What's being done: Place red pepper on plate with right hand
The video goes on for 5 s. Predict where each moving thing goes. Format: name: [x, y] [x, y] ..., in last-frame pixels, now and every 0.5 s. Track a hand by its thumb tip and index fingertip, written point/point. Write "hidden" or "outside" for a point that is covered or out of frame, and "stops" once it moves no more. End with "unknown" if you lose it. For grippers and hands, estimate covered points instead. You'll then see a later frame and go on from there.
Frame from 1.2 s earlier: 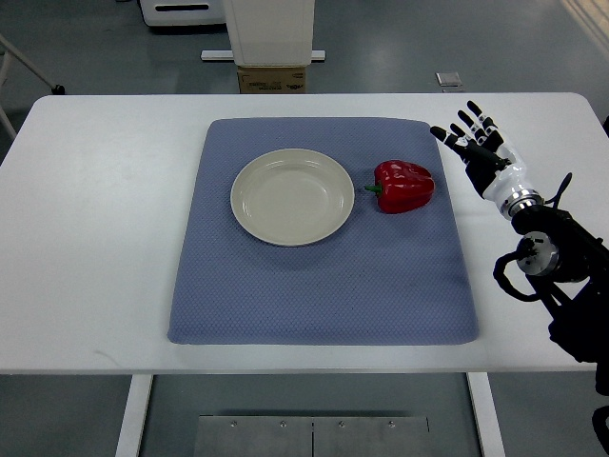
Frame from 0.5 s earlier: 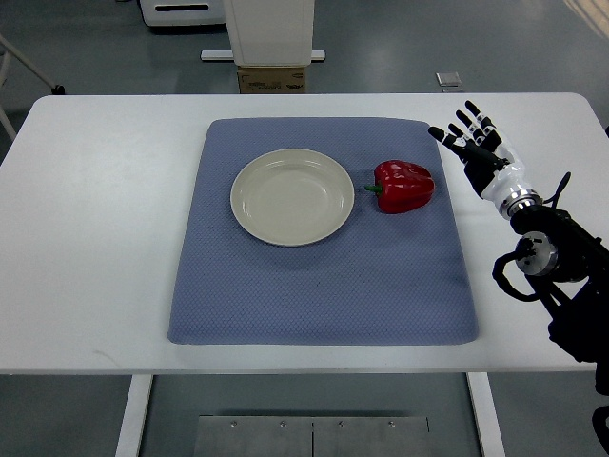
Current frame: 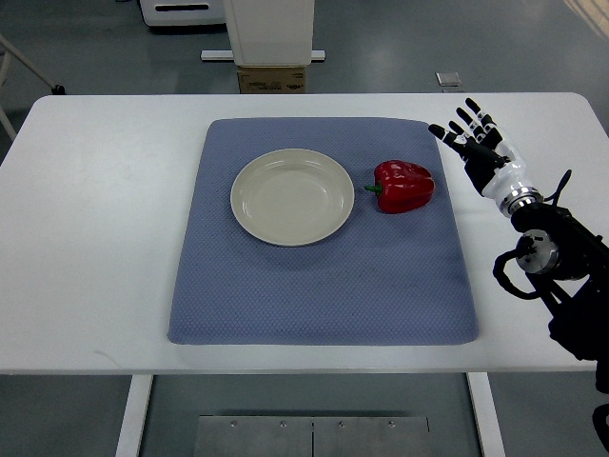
right robot hand: [430, 128]/[468, 100] [432, 126]/[469, 98] [433, 125]/[470, 97] [435, 124]/[472, 97] [438, 125]/[475, 94] [440, 127]/[476, 90] [407, 153]/[430, 92] [383, 187]/[387, 111] [382, 208]/[375, 130] [398, 217]/[387, 143] [398, 210]/[386, 149]

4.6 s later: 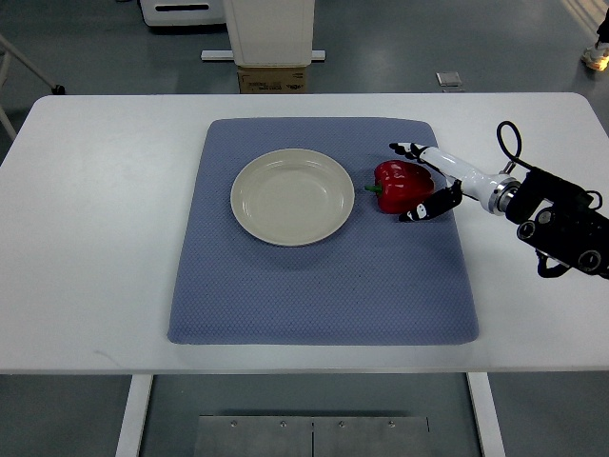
red bell pepper: [403, 187] [401, 185] [399, 187] [397, 168] [364, 153] [304, 164] [268, 180] [276, 188] [278, 193] stops
right robot hand: [401, 218]/[390, 146] [398, 208]/[385, 150] [392, 206]/[380, 156] [388, 187]/[377, 139] [355, 172]/[343, 123] [296, 183]/[283, 133] [260, 199]/[246, 149] [268, 207]/[255, 157] [273, 211]/[263, 147] [296, 188]/[298, 105] [350, 137]/[377, 69]

